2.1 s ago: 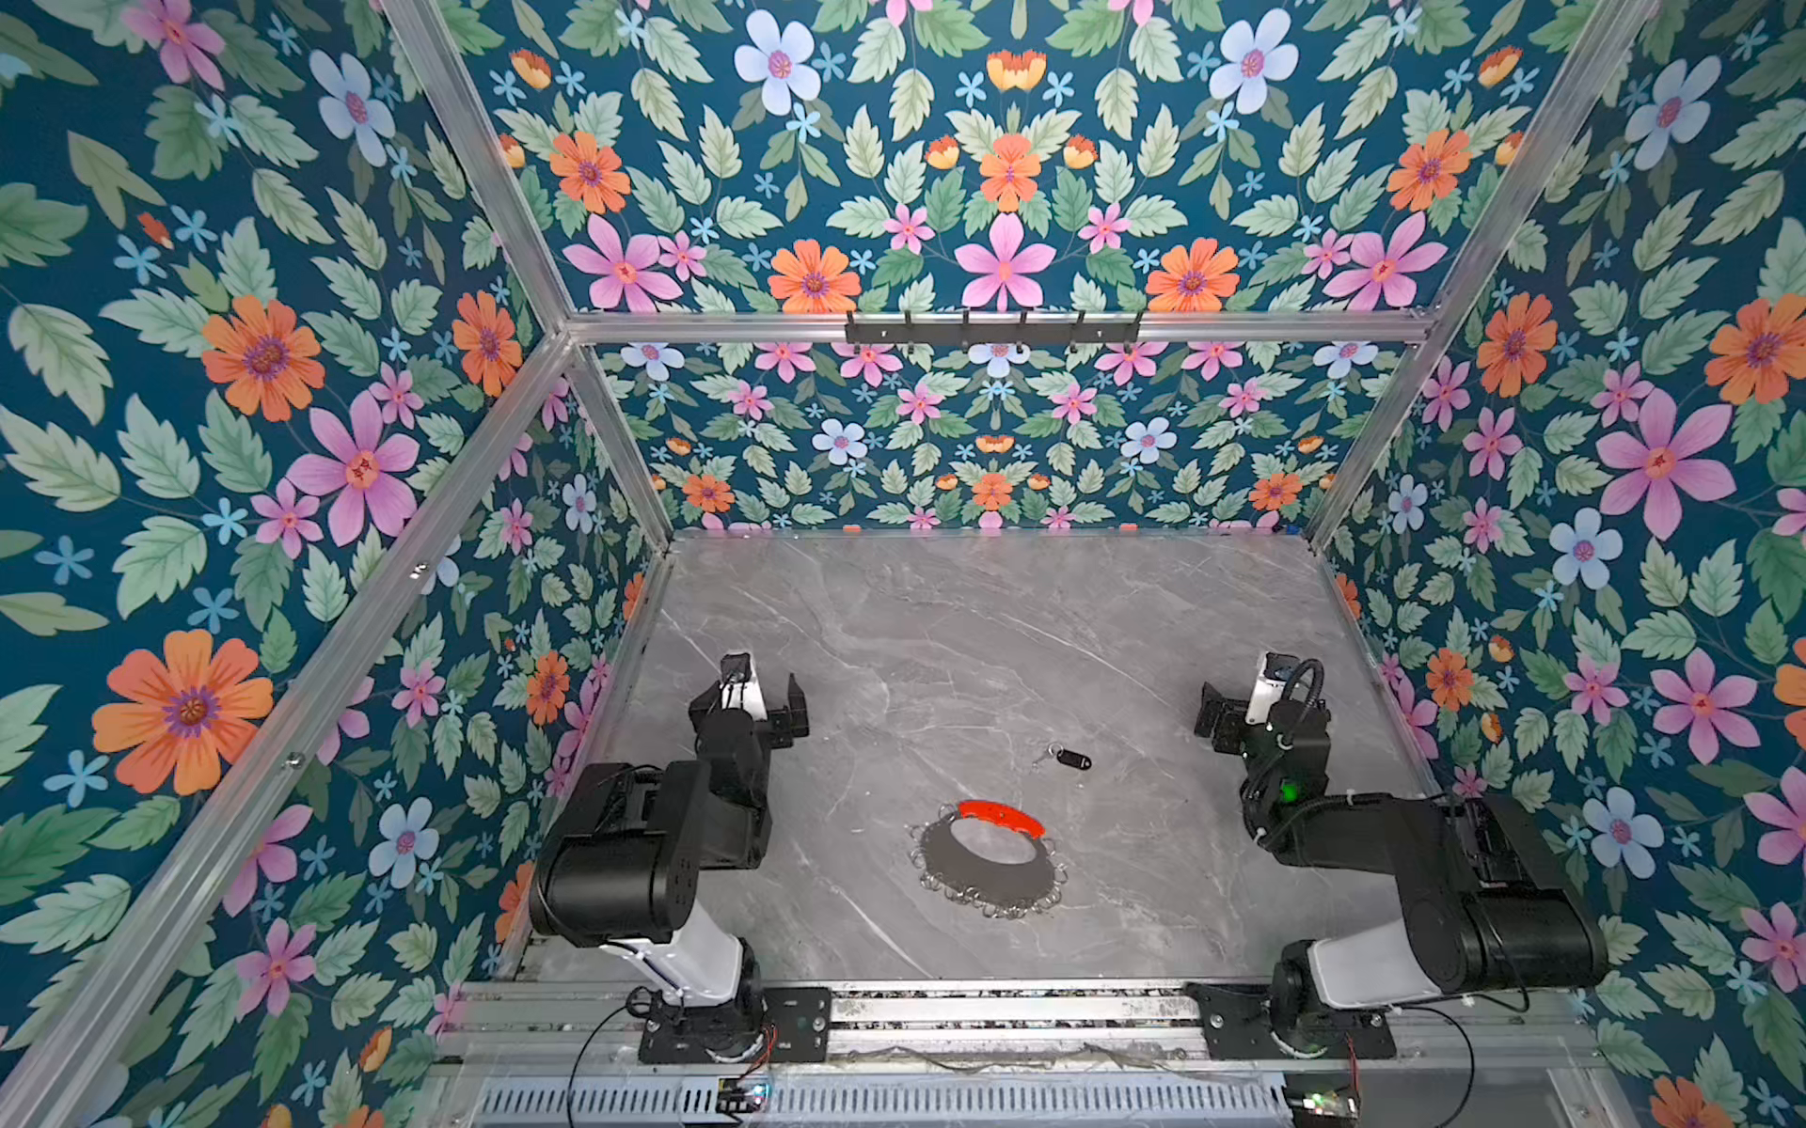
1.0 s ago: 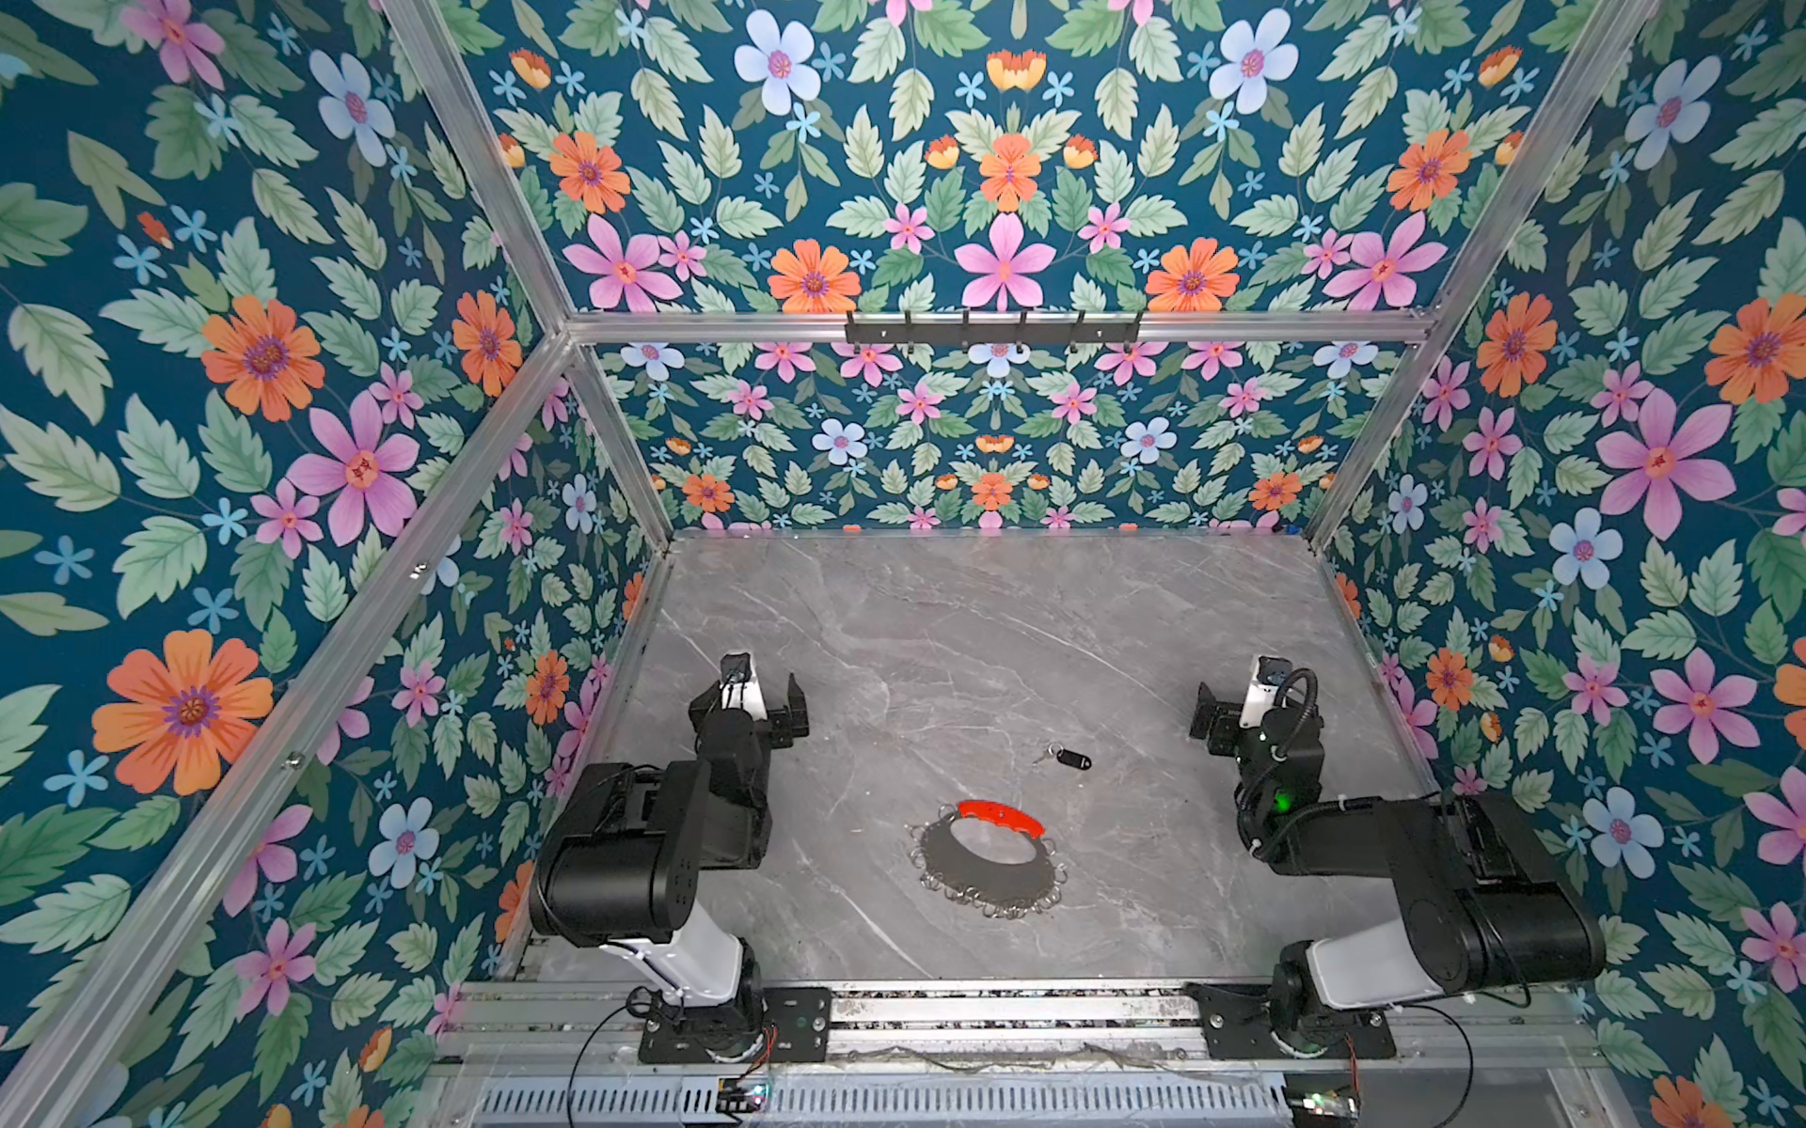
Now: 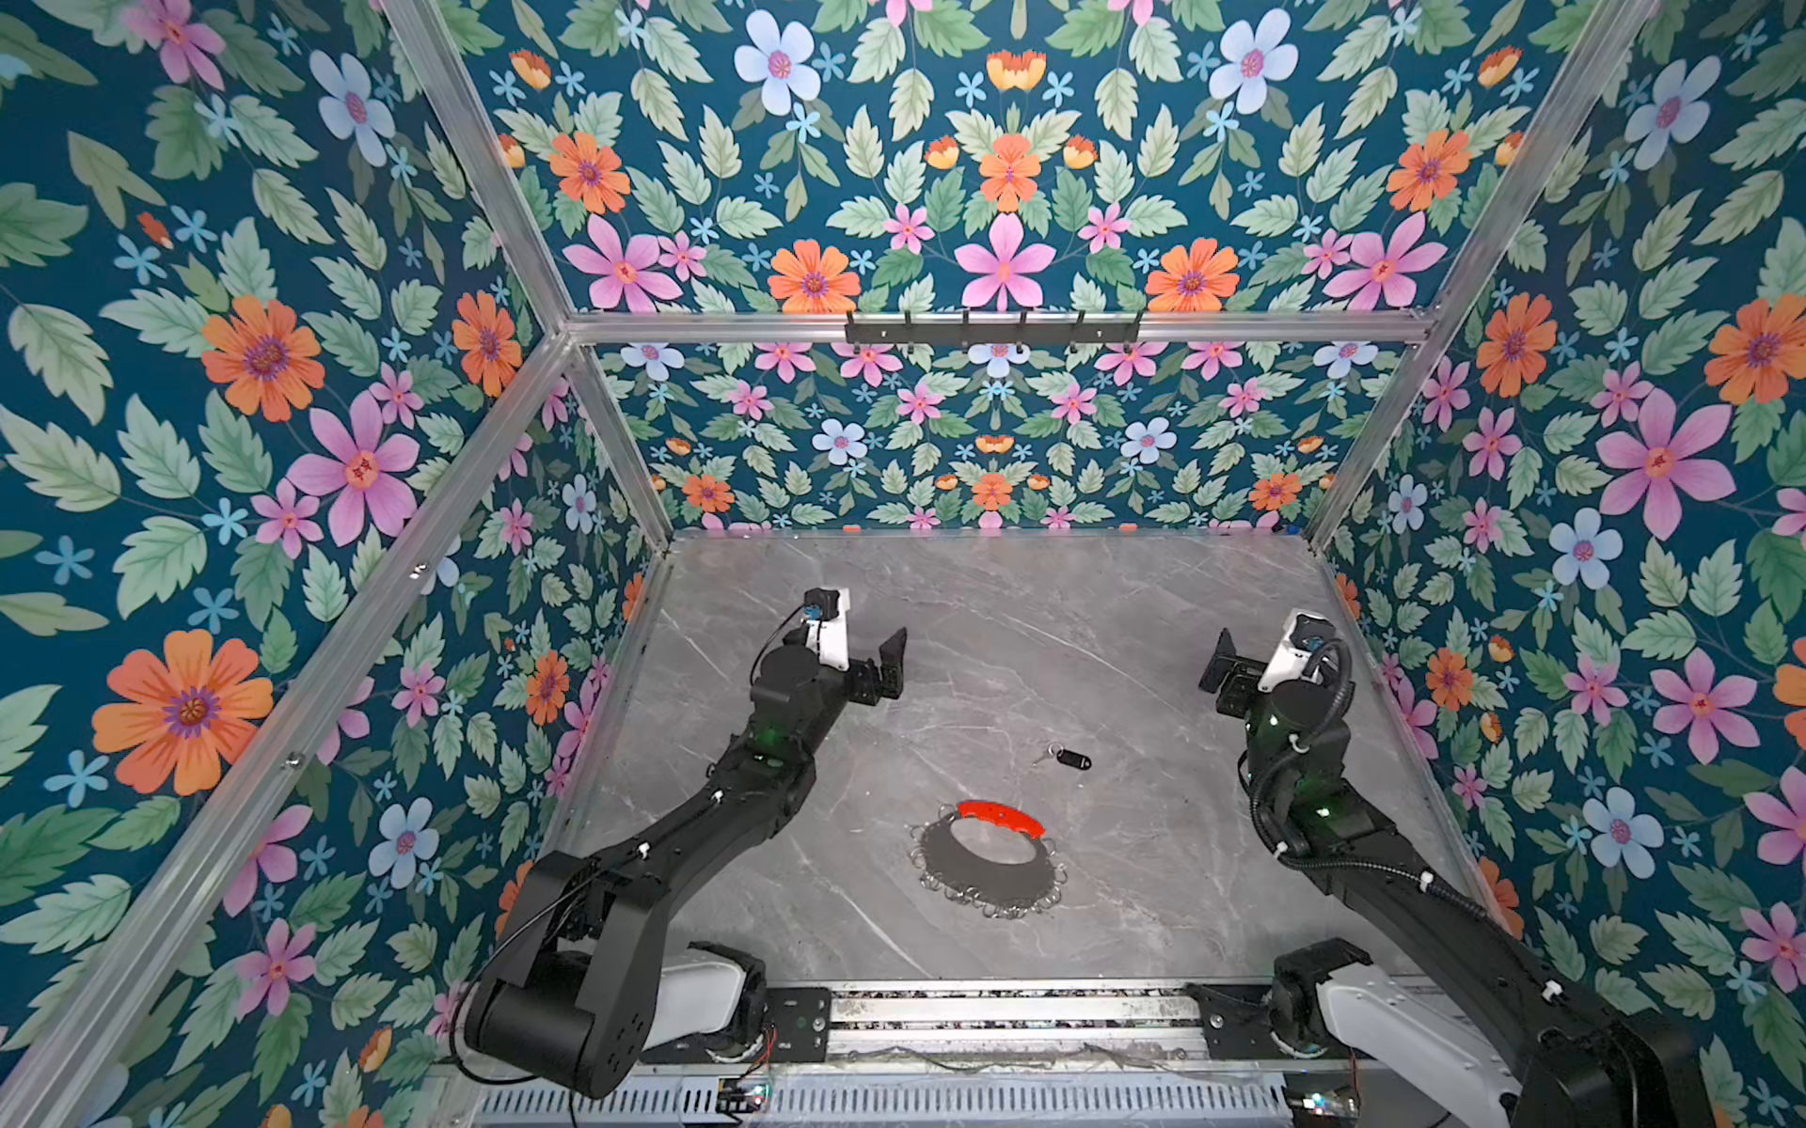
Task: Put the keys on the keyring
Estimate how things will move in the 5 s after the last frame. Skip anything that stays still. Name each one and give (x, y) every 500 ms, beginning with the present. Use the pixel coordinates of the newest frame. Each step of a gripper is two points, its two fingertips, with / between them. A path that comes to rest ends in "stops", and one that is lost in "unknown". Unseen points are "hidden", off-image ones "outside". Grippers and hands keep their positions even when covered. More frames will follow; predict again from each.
metal keyring plate with red handle: (988, 857) (988, 857) (988, 857) (988, 857) (988, 857) (988, 857) (988, 857) (987, 854) (981, 809) (968, 798) (968, 801)
robot's left gripper: (837, 622)/(902, 634) (784, 663)/(851, 650) (775, 688)/(839, 666) (736, 726)/(795, 688) (746, 724)/(802, 687) (753, 721)/(808, 685) (753, 720)/(808, 685) (753, 720)/(808, 684) (762, 710)/(814, 683) (787, 741)/(837, 719) (770, 750)/(832, 720)
robot's right gripper: (1225, 636)/(1301, 656) (1250, 730)/(1320, 771) (1210, 764)/(1258, 796) (1089, 836)/(1108, 841) (1062, 862)/(1078, 873) (1063, 866)/(1081, 884) (1050, 866)/(1061, 883) (1060, 871)/(1060, 871) (1040, 770)/(1040, 770) (999, 736)/(999, 736) (994, 741)/(994, 741)

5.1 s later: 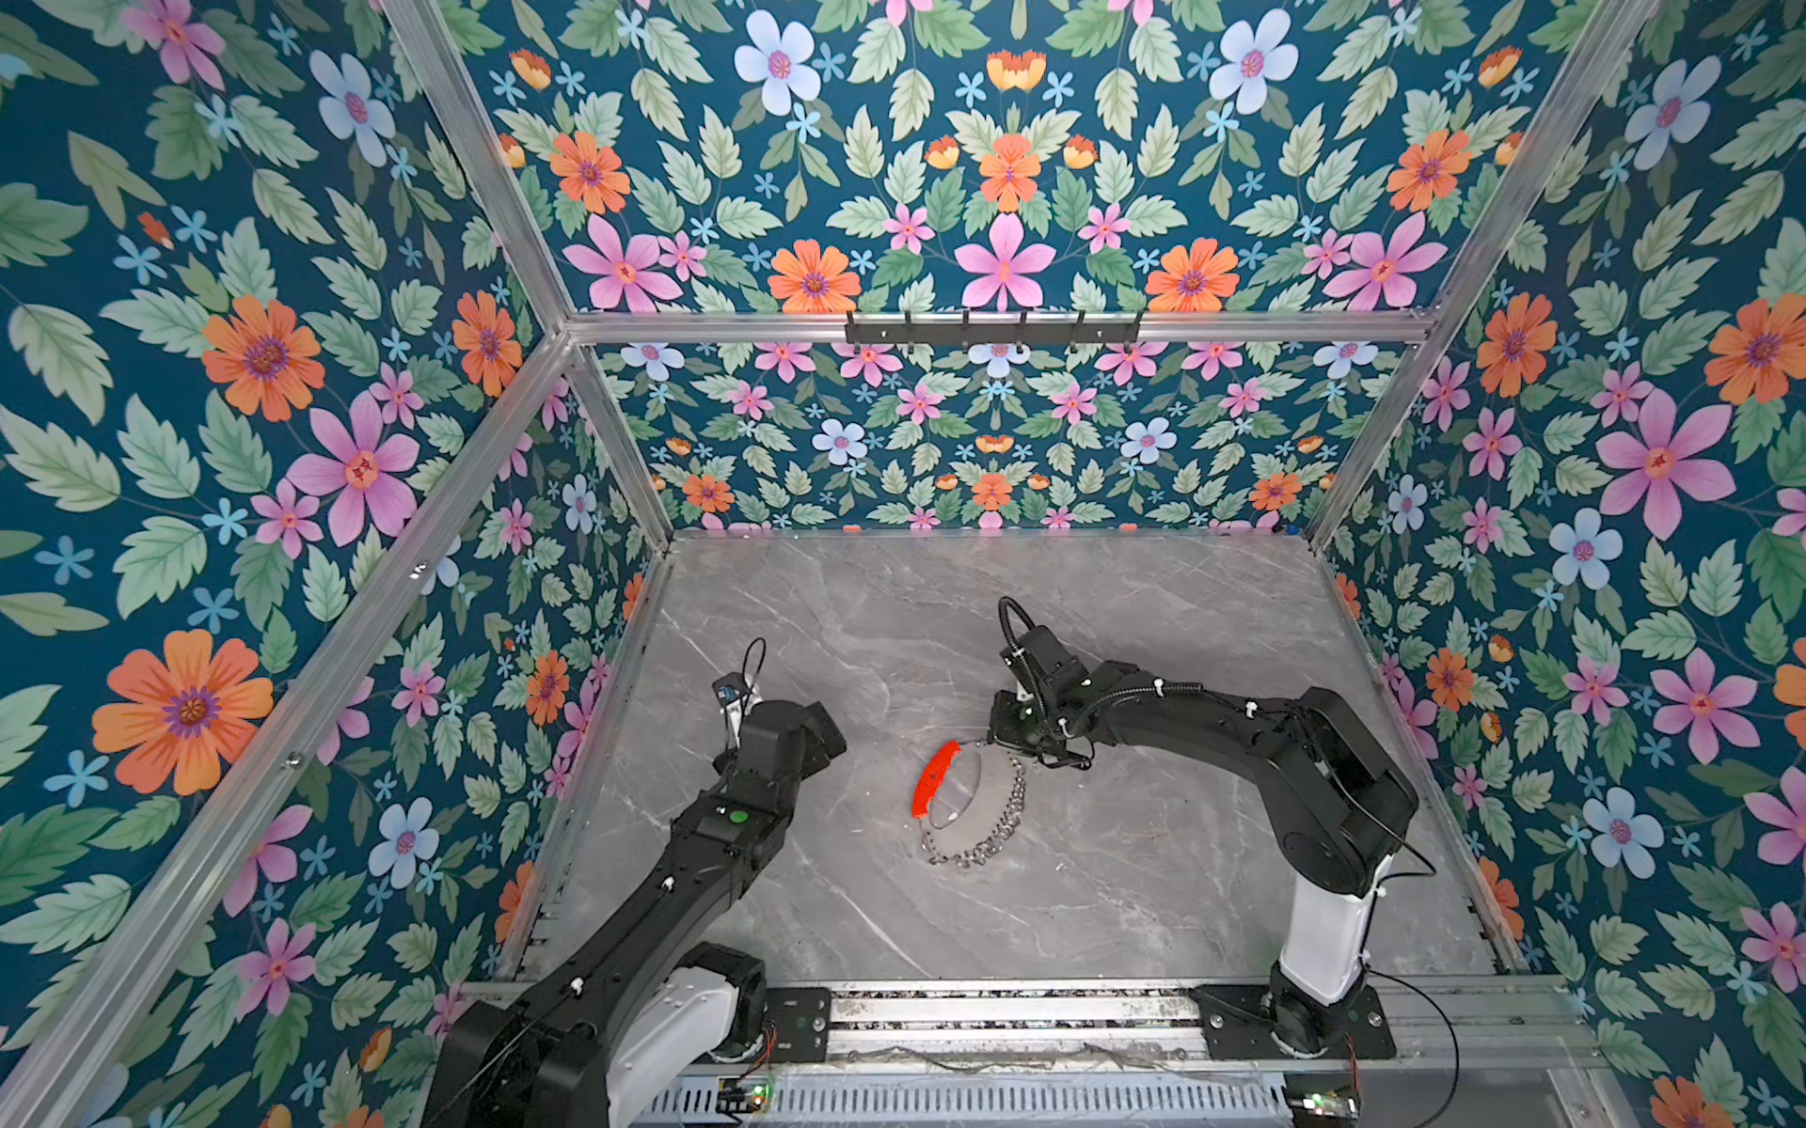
robot's left gripper: (759, 747)/(822, 714) (790, 741)/(850, 724) (972, 724)/(1010, 727) (995, 726)/(1032, 725) (991, 759)/(1031, 754) (982, 754)/(1022, 747) (982, 743)/(1021, 737) (998, 745)/(1037, 740) (986, 747)/(1026, 742) (989, 744)/(1025, 739) (986, 734)/(1014, 731)
robot's right gripper: (996, 740)/(996, 740) (1005, 722)/(1028, 724) (1109, 744)/(1134, 747) (1121, 719)/(1147, 723) (1114, 718)/(1140, 722) (1111, 718)/(1136, 722) stops

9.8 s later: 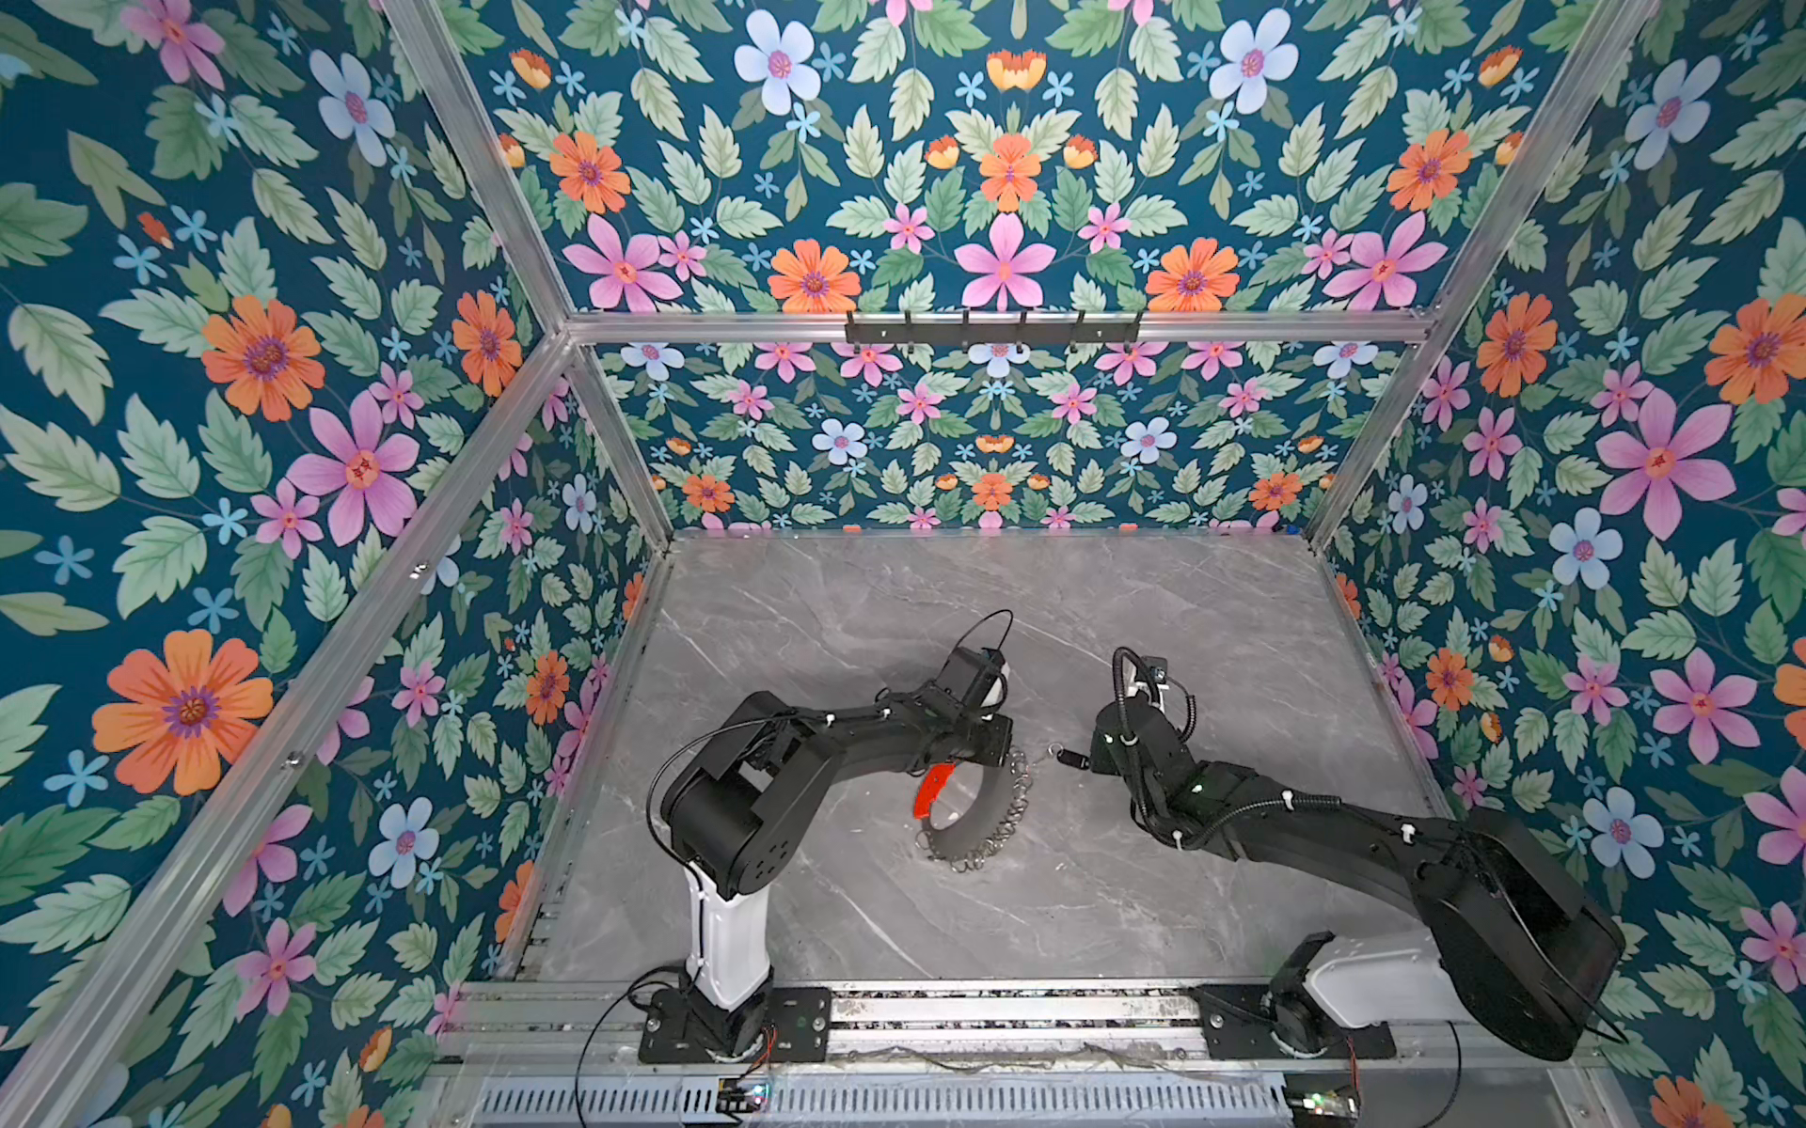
metal keyring plate with red handle: (971, 801) (971, 804) (968, 795) (969, 698) (970, 618) (968, 609) (970, 607) (968, 599) (978, 583) (977, 549) (979, 541)
robot's left gripper: (997, 743)/(1010, 746) (1000, 740)/(1001, 740) (997, 720)/(997, 720) (990, 641)/(990, 641) (974, 546)/(974, 546) (971, 562)/(971, 562) (974, 569)/(974, 569) (964, 546)/(964, 546) (968, 512)/(968, 512) (971, 478)/(971, 478) (972, 479)/(972, 479)
robot's right gripper: (1112, 721)/(1118, 722) (1112, 722)/(1118, 722) (1118, 721)/(1125, 722) (1086, 673)/(1097, 675) (1064, 564)/(1079, 569) (1010, 561)/(1014, 563) (1006, 555)/(1014, 557) (1001, 529)/(1005, 530) (993, 505)/(996, 506) (999, 477)/(1001, 479) (995, 476)/(996, 478)

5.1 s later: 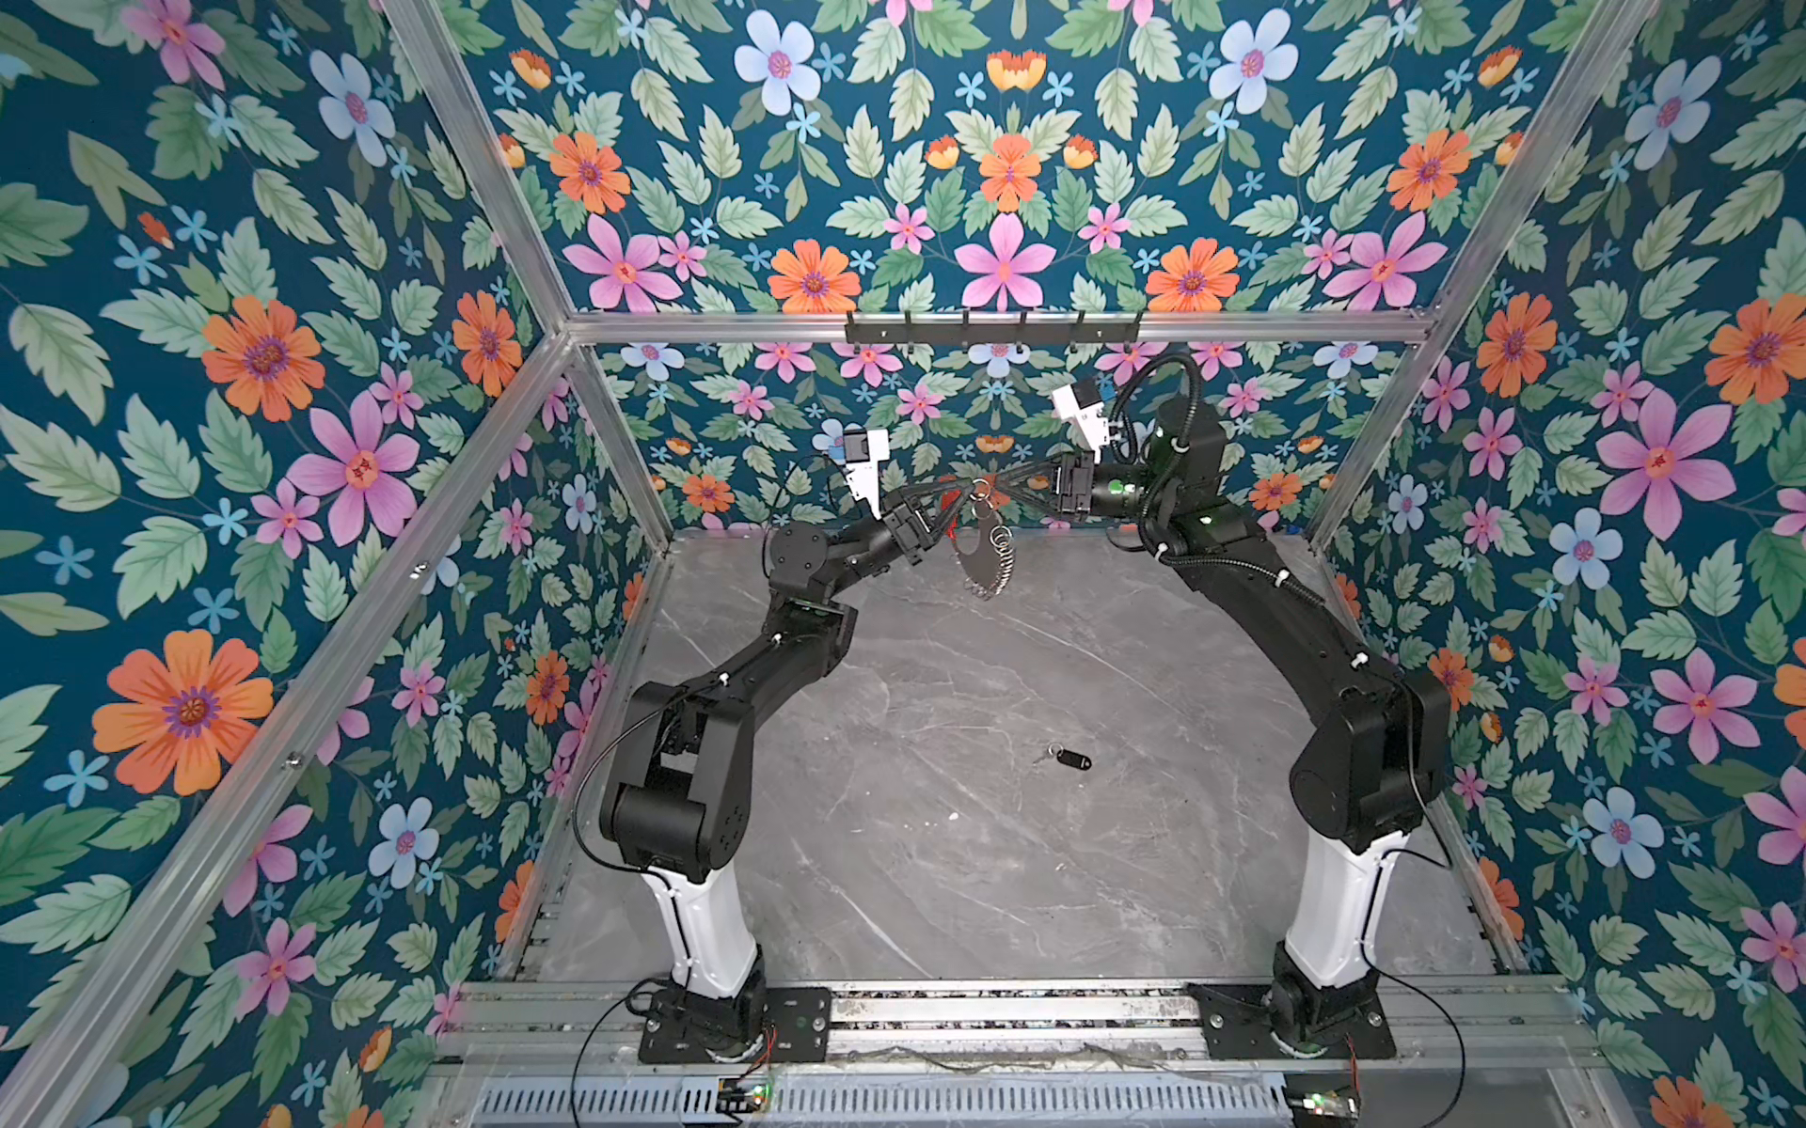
metal keyring plate with red handle: (979, 541) (985, 547) (983, 544) (980, 546) (970, 568) (961, 590) (957, 606) (967, 603) (961, 603) (957, 600) (945, 592)
robot's left gripper: (970, 482)/(970, 482) (970, 474)/(970, 474) (971, 478)/(971, 478) (971, 479)/(971, 479) (966, 484)/(970, 488) (935, 515)/(942, 522) (949, 529)/(954, 534) (964, 540)/(968, 545) (966, 547)/(968, 550) (968, 548)/(968, 548) (942, 537)/(942, 537)
robot's right gripper: (996, 480)/(997, 482) (991, 491)/(992, 493) (992, 483)/(993, 485) (985, 482)/(985, 482) (983, 489)/(983, 489) (985, 535)/(985, 535) (973, 554)/(973, 554) (972, 552)/(972, 552) (971, 548)/(971, 548) (972, 543)/(972, 543) (998, 519)/(1003, 517)

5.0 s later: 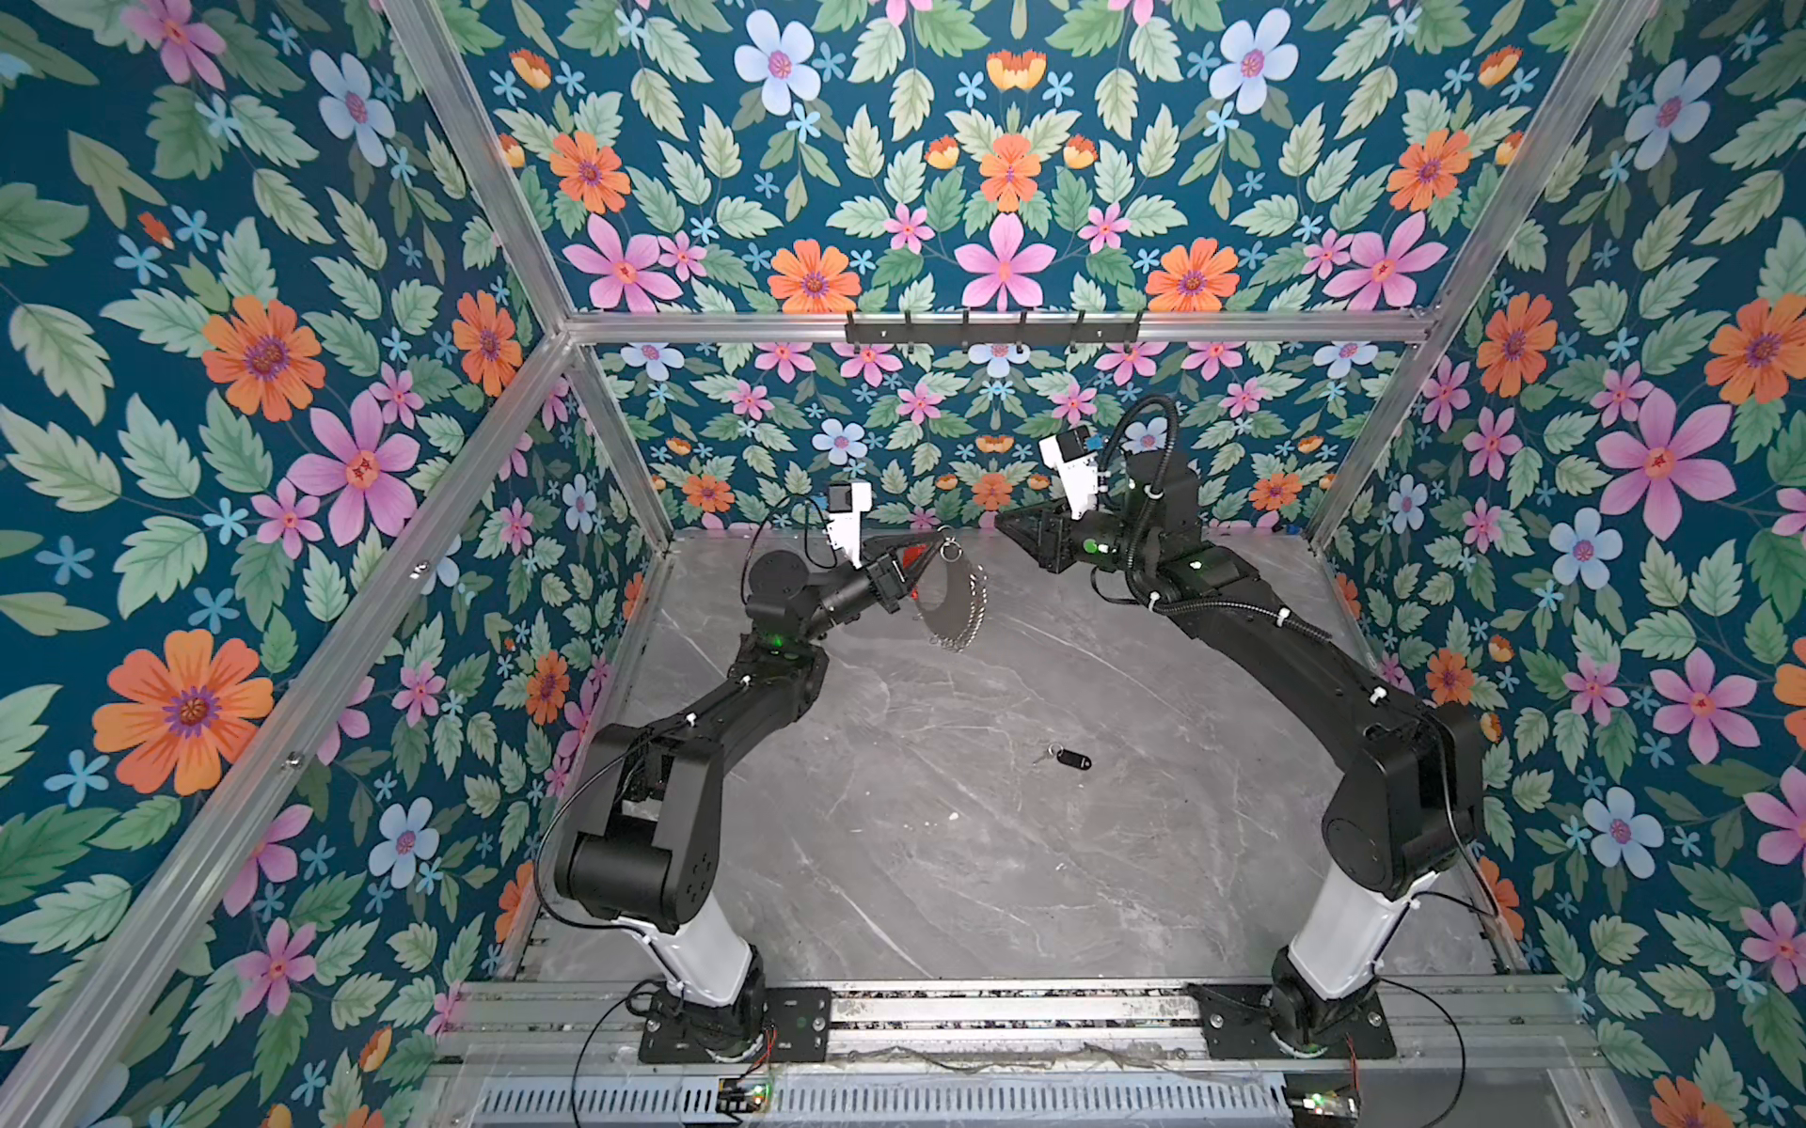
metal keyring plate with red handle: (945, 592) (943, 557) (943, 563) (974, 567) (974, 566) (974, 564) (967, 586) stops
robot's right gripper: (998, 519)/(1003, 517) (959, 528)/(964, 526) (955, 528)/(959, 526) (992, 506)/(994, 505) (980, 507)/(981, 506) (974, 510)/(974, 510) stops

